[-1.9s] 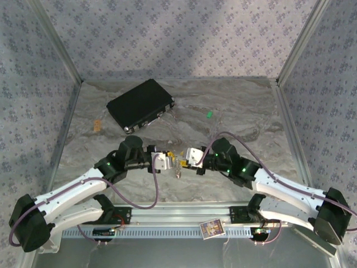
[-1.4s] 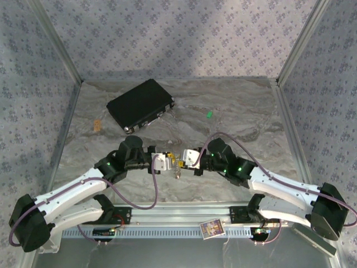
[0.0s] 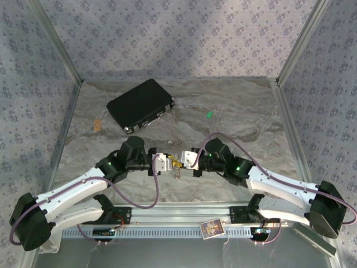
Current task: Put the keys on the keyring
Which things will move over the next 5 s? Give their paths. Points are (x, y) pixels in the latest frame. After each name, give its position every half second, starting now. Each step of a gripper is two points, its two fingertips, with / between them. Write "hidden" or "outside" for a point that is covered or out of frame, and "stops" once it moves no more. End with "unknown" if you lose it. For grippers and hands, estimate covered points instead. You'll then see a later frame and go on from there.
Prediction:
metal keyring holder with small rings: (177, 167) (176, 164) (175, 162) stops
key with green tag: (210, 113) hidden hidden hidden hidden hidden hidden hidden (211, 140) stops
robot's left gripper: (175, 161)/(175, 162) (175, 161)/(175, 161) (173, 156)/(173, 156) stops
robot's right gripper: (177, 162)/(177, 162) (177, 163)/(178, 157) (202, 135)/(208, 132) (206, 118)/(213, 119) (207, 112)/(214, 113) (208, 111)/(214, 112) (211, 113)/(214, 113) (213, 123)/(215, 123) (210, 136)/(214, 136) (210, 131)/(215, 131) (209, 136)/(213, 136)

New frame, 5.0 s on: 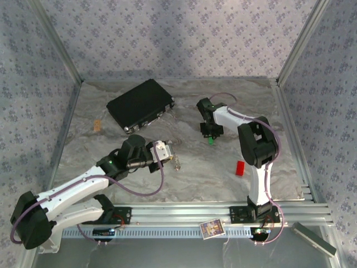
key with green tag: (211, 140) (212, 140) (205, 146) (204, 148) (204, 148) (204, 148) (205, 147) (206, 147) (206, 147) hidden (194, 137)
robot's right gripper: (209, 136)/(213, 136) (211, 135)/(212, 135) (201, 146)/(202, 146) (200, 147)/(203, 147) (199, 147)/(204, 145) (199, 147)/(203, 146) (201, 148)/(203, 147) (202, 147)/(203, 146) (202, 147)/(203, 146) (203, 140)/(203, 140) (198, 132)/(199, 132)

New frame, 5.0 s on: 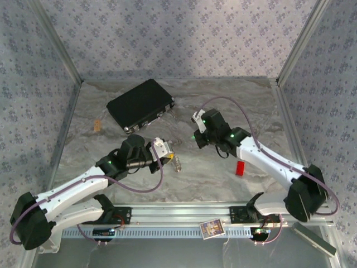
key with green tag: (194, 137) (187, 147) (182, 154) (180, 155) (177, 154) (177, 154) (176, 151) (178, 150) (183, 151) (194, 165) (199, 172)
robot's right gripper: (197, 133)/(198, 133) (187, 144)/(187, 144) (183, 154)/(183, 154) (179, 152)/(179, 152) (177, 151)/(177, 151) (176, 150)/(177, 150) (177, 148)/(177, 148) (176, 150)/(177, 150) (185, 146)/(185, 146) (200, 164)/(200, 164) (202, 166)/(202, 166)

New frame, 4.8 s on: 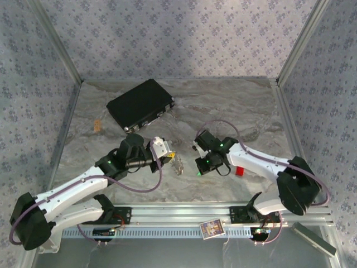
robot's right gripper: (201, 169)/(202, 169) (199, 163)/(200, 163) (196, 162)/(198, 161) (196, 161)/(197, 161) (197, 157)/(197, 157) (188, 145)/(189, 145) (184, 153)/(184, 153) (181, 153)/(181, 153) stops

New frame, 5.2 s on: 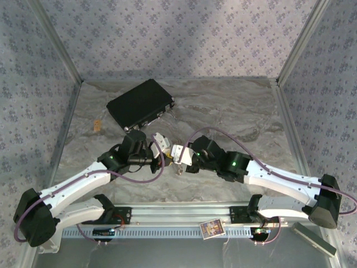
robot's right gripper: (178, 155)/(178, 155) (177, 157)/(177, 156) (177, 158)/(177, 157) (177, 157)/(178, 156) (185, 160)/(188, 151) (185, 163)/(188, 154) (181, 159)/(182, 154) (181, 157)/(181, 156) (183, 158)/(183, 156) (182, 159)/(182, 159) (185, 162)/(186, 157)

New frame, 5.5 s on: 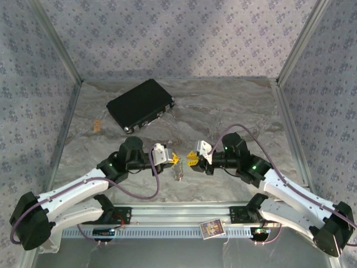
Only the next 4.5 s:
robot's right gripper: (186, 163)/(187, 158) (183, 164)/(184, 160) (181, 161)/(181, 157) (180, 160)/(180, 160) (179, 162)/(180, 161) (180, 160)/(180, 160) (179, 162)/(179, 162) (183, 164)/(184, 158) (181, 162)/(182, 160) (181, 162)/(181, 161)

